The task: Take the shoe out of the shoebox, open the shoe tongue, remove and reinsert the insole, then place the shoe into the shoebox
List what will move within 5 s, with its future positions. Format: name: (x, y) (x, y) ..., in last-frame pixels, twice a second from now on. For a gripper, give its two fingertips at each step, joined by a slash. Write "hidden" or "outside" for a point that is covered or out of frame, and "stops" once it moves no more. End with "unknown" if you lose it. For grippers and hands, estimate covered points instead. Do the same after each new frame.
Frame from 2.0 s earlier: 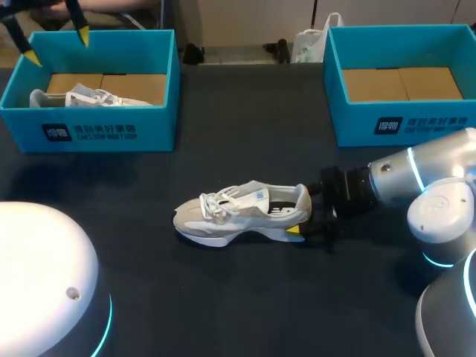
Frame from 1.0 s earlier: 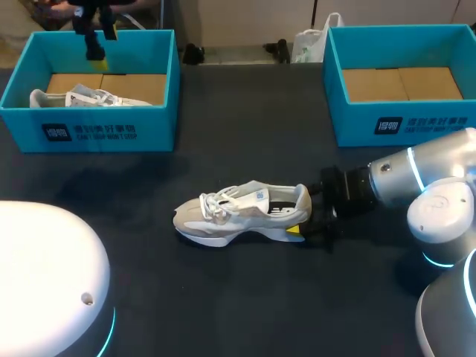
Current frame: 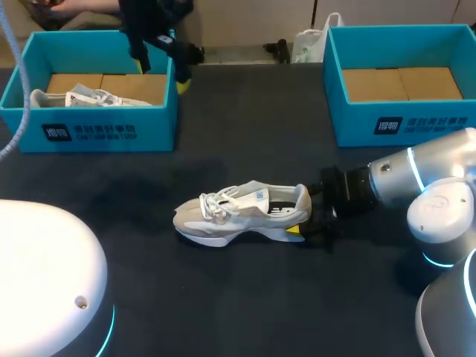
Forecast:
robot's left gripper: (149, 73)/(182, 90) (178, 101)/(218, 111) (209, 132)/(250, 141) (221, 157)/(262, 166) (230, 173)/(270, 182) (230, 172)/(270, 180) (230, 183)/(271, 190) (239, 192)/(278, 198) (238, 197)/(276, 203) (229, 201)/(266, 208) (217, 198)/(254, 205)

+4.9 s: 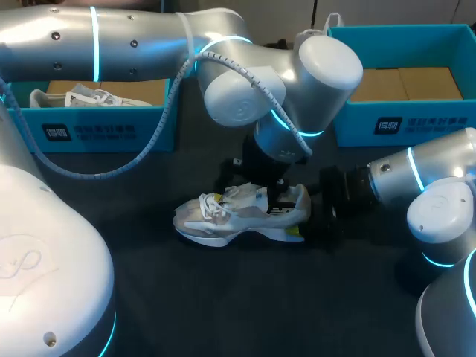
white shoe tongue: (248, 199) (242, 196) (228, 191) (212, 196) (199, 201) (190, 208) (204, 195) (220, 190) (223, 190) (226, 190) (228, 190)
robot's left gripper: (219, 199)/(255, 206) (211, 192)/(248, 198) (212, 189)/(226, 190) (202, 192)/(204, 192) (181, 202)/(191, 202) (161, 213)/(192, 210) (166, 197)/(207, 198) (185, 168)/(223, 181) (207, 142)/(236, 166) (242, 136)/(253, 160) (264, 163)/(264, 166)

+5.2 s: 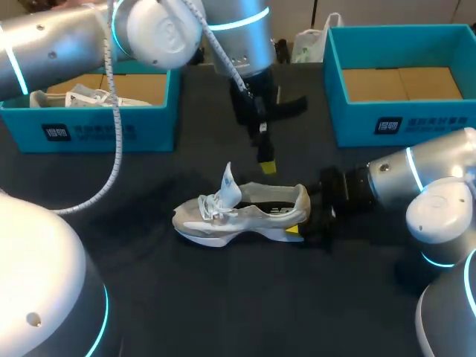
robot's left gripper: (271, 172)/(271, 172) (272, 194)/(272, 195) (271, 202)/(271, 202) (272, 202)/(272, 203) (267, 209)/(267, 210) (267, 220)/(267, 221) (268, 218)/(265, 226) (267, 215)/(264, 228) (266, 213)/(264, 226) (264, 216)/(264, 218) (258, 215)/(258, 216)

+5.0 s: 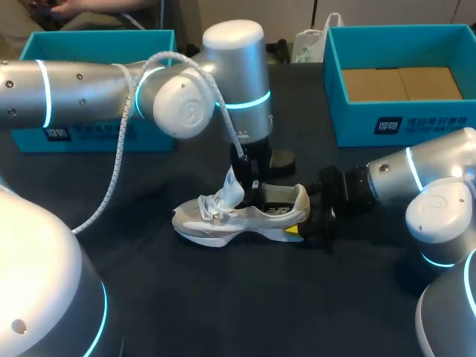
white shoe tongue: (231, 191) (233, 191) (233, 191) (234, 191) (234, 191) (234, 193) (234, 194) (233, 200) (231, 205) hidden hidden
blue and black insole: (243, 214) (243, 210) (244, 206) (248, 202) (251, 201) (253, 203) stops
robot's left gripper: (258, 215)/(258, 216) (255, 208)/(255, 209) (252, 196)/(252, 197) (259, 190)/(259, 191) (271, 190)/(271, 190) (269, 183)/(269, 193) (269, 184)/(268, 199) (272, 192)/(272, 211) (275, 192)/(276, 214) (278, 191)/(279, 212) (281, 200)/(282, 205)

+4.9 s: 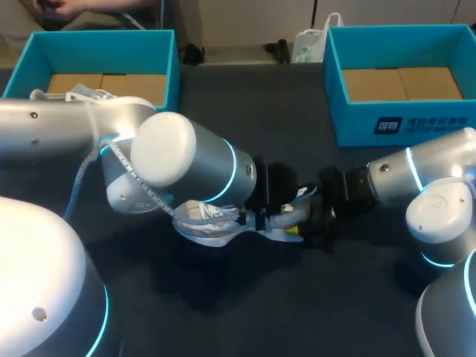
white shoe tongue: hidden (233, 202) (236, 195) (232, 190) stops
blue and black insole: (255, 205) (259, 202) (265, 195) (279, 181) (292, 172) (301, 157) (305, 136) (309, 114) (306, 102) (299, 95) (293, 89)
robot's left gripper: (280, 197)/(281, 207) (283, 199)/(283, 201) (286, 186)/(286, 188) (299, 169)/(300, 171) (315, 161)/(315, 163) (328, 153)/(327, 154) (344, 131)/(343, 132) (336, 98)/(336, 99) (311, 73)/(310, 74) (300, 66)/(300, 66) (300, 61)/(299, 61)

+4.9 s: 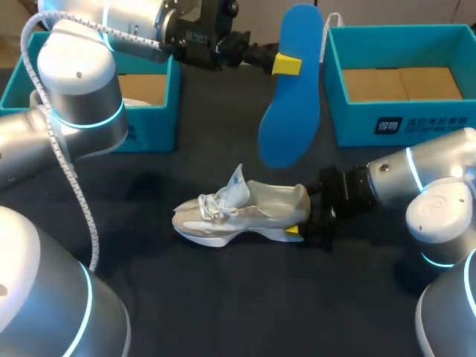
blue and black insole: (293, 90) (297, 91) (292, 100) (294, 113) (297, 127) (297, 132) stops
robot's left gripper: (300, 66)/(300, 67) (304, 57)/(303, 57) (298, 65)/(298, 65) (300, 86)/(299, 86) (303, 94)/(302, 94) stops
robot's right gripper: (286, 232)/(285, 205) (286, 232)/(285, 205) (286, 232)/(285, 205) (286, 232)/(285, 205) (286, 232)/(285, 205) (286, 235)/(285, 204) (286, 234)/(285, 203) (291, 233)/(291, 202) (306, 225)/(305, 194) (316, 215)/(315, 184) (308, 204)/(310, 172)

